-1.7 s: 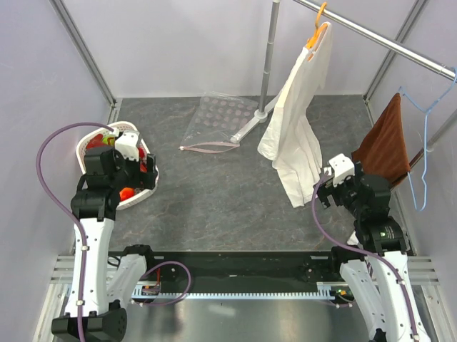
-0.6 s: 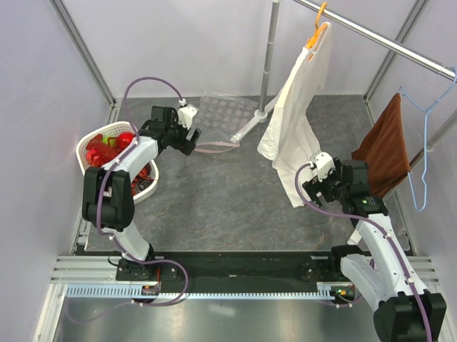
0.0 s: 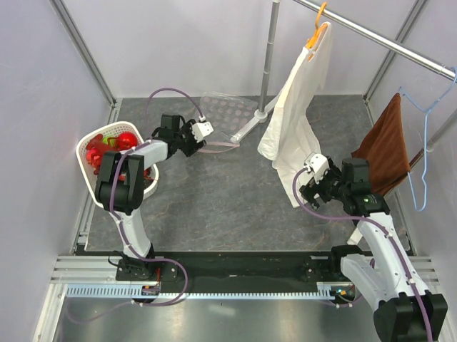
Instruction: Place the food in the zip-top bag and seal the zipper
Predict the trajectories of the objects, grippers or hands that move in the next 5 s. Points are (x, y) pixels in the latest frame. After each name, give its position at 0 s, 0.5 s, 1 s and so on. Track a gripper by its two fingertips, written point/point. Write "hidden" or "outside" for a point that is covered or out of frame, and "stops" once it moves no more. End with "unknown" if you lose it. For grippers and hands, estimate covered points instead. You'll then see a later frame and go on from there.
clear zip-top bag with pink dots: (220, 121) (217, 122) (215, 130) (210, 147) (197, 155) (222, 155) (248, 156) (256, 165) (244, 176) (233, 180) (232, 179)
white shirt on orange hanger: (296, 120) (296, 120) (296, 120) (296, 120) (296, 120) (296, 120) (297, 120) (302, 121) (300, 113) (301, 100) (297, 106)
left gripper: (203, 140)/(197, 150) (202, 134)/(199, 139) (205, 136)/(204, 138) (198, 154)/(197, 157) (179, 162)/(179, 164) (212, 152)/(211, 154) (243, 143)/(242, 146) (224, 150)/(223, 152) (205, 175)/(204, 178) (197, 180)/(197, 183) (198, 177)/(197, 180)
right gripper: (301, 189)/(316, 208) (298, 186)/(314, 202) (297, 180)/(314, 196) (289, 171)/(309, 188) (269, 168)/(289, 180) (270, 158)/(290, 172) (273, 150)/(291, 164) (271, 148)/(290, 162) (244, 147)/(258, 156) (203, 158)/(214, 162) (196, 162)/(206, 166)

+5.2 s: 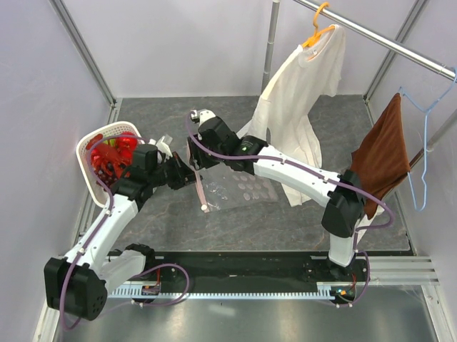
clear zip-top bag with pink dots: (232, 178) (231, 177) (231, 175) (233, 174) (234, 173) (236, 172) (237, 172) (239, 171) stops
left gripper: (199, 176)/(198, 179) (201, 175)/(201, 177) (200, 174)/(199, 176) (184, 169)/(184, 173) (168, 164)/(169, 169) (152, 159)/(154, 166) (136, 154)/(139, 163) (120, 149)/(124, 159) (109, 148)/(111, 160) (119, 169)/(109, 181) (126, 181)/(111, 191)
right gripper: (193, 164)/(203, 167) (199, 167)/(203, 169) (220, 165)/(222, 166) (220, 163)/(222, 164) (219, 162)/(222, 163) (219, 160)/(222, 161) (218, 158)/(221, 159) stops

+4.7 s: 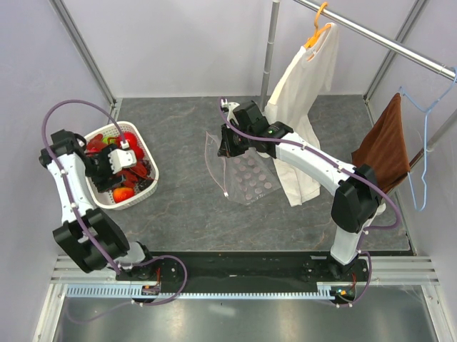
red toy lobster: (116, 158) (116, 158) (116, 158) (116, 158) (118, 158) (120, 157) (121, 153) (131, 148) (155, 152) (174, 160) (175, 160)
left gripper: (124, 178)/(109, 190) (128, 182)/(113, 193) (130, 182)/(116, 192) (130, 170)/(116, 184) (129, 166)/(118, 179) (130, 163)/(121, 175) (131, 157)/(123, 168) (136, 148)/(130, 159) (143, 148)/(137, 163) (160, 165)/(151, 183) (183, 185)/(171, 203)
right gripper: (218, 155)/(221, 156) (218, 155)/(221, 156) (217, 155)/(220, 157) (217, 156)/(220, 157) (218, 156)/(221, 157) (218, 156)/(221, 157) (218, 156)/(221, 157) (219, 156)/(222, 157) (220, 155)/(223, 157) (225, 156)/(227, 157) (229, 157)/(232, 159)

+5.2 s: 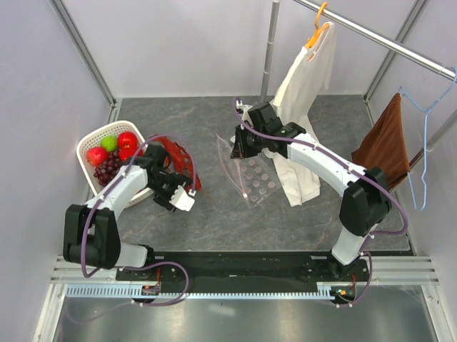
clear zip-top bag with pink dots: (248, 172) (249, 173) (250, 174) (250, 175) (251, 176) (250, 177) (250, 175) (247, 172) (240, 175) (234, 177) (235, 179)
red toy lobster: (176, 160) (176, 160) (178, 165) (179, 167) (179, 167) (183, 157) (177, 140) (172, 142) (193, 138) (204, 137) (207, 146)
left gripper: (188, 190)/(174, 210) (191, 184)/(178, 202) (192, 171)/(178, 185) (191, 167)/(177, 180) (189, 167)/(178, 178) (193, 157)/(183, 166) (187, 131)/(181, 140) (173, 124)/(171, 134) (188, 122)/(186, 132) (201, 122)/(198, 132) (210, 131)/(206, 141)
right gripper: (231, 157)/(233, 158) (232, 158)/(235, 160) (234, 160)/(237, 161) (236, 160)/(239, 161) (237, 159)/(240, 160) (238, 159)/(241, 160) (237, 158)/(240, 159) (229, 157)/(232, 158) (220, 155)/(223, 156) (215, 155)/(217, 156) (214, 155)/(216, 156)

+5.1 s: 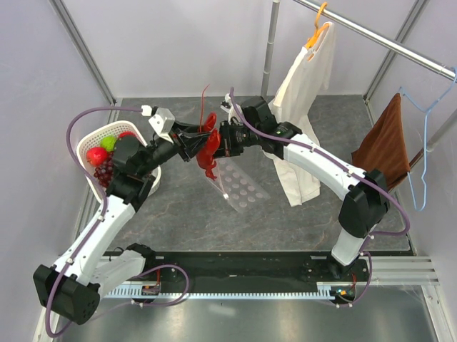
clear zip-top bag with pink dots: (235, 180) (224, 180) (214, 173) (213, 169) (216, 168) (216, 167) (211, 161) (218, 157) (208, 161) (223, 156) (234, 180)
red toy lobster: (208, 148) (205, 152) (207, 169) (213, 175) (217, 174) (217, 173) (212, 174) (222, 162) (204, 165) (224, 164) (238, 189)
left gripper: (211, 133)/(206, 142) (208, 136)/(204, 145) (203, 143)/(200, 158) (197, 161)/(191, 176) (197, 183)/(191, 191) (201, 188)/(198, 191) (203, 178)/(202, 180) (190, 164)/(190, 166) (184, 161)/(183, 163) (184, 158)/(184, 161) (186, 164)/(185, 168)
right gripper: (214, 155)/(216, 156) (212, 152)/(215, 154) (209, 149)/(211, 151) (207, 148)/(209, 150) (206, 148)/(208, 150) (207, 147)/(209, 149) (215, 142)/(217, 144) (233, 140)/(235, 142) (205, 145)/(208, 146) (226, 131)/(228, 133) (225, 148)/(228, 150)

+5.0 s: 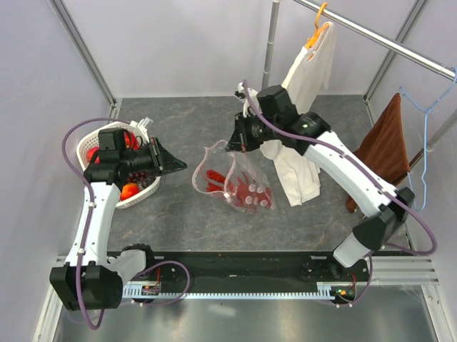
clear zip-top bag with pink dots: (234, 180) (233, 175) stops
red toy lobster: (238, 190) (234, 184) stops
round red tomato: (126, 141) (126, 141) (126, 141) (126, 141) (126, 141) (126, 141) (126, 141) (126, 141) (126, 141) (114, 119) (171, 137)
left gripper: (187, 165)/(186, 168) (144, 147)/(147, 159) (122, 138)/(123, 158) (131, 139)/(124, 161) (131, 130)/(126, 148) (130, 122)/(127, 139) (131, 123)/(126, 139) (132, 128)/(124, 142) (133, 131)/(124, 143) (116, 107)/(113, 125) (166, 126)/(174, 144)
right gripper: (226, 148)/(228, 150) (216, 141)/(219, 143) (211, 139)/(214, 140) (213, 143)/(216, 144) stops

